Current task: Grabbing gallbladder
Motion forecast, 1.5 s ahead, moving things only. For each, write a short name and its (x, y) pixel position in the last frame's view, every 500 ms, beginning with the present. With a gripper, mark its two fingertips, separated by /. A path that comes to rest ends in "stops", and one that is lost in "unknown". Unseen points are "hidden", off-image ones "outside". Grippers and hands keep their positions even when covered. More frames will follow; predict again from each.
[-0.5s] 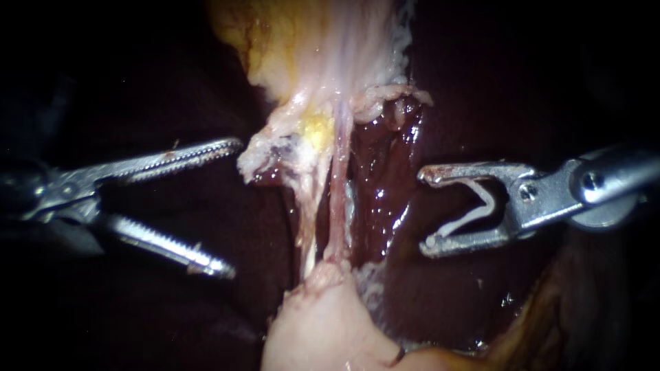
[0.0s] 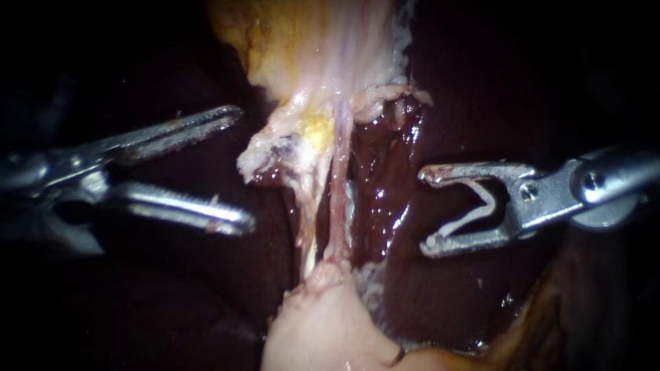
yellow-pink gallbladder: (316, 70) (316, 70) (309, 67) (302, 64)
left gripper: (240, 111)/(254, 225) (259, 112)/(277, 181) (242, 110)/(255, 153) (226, 108)/(232, 124)

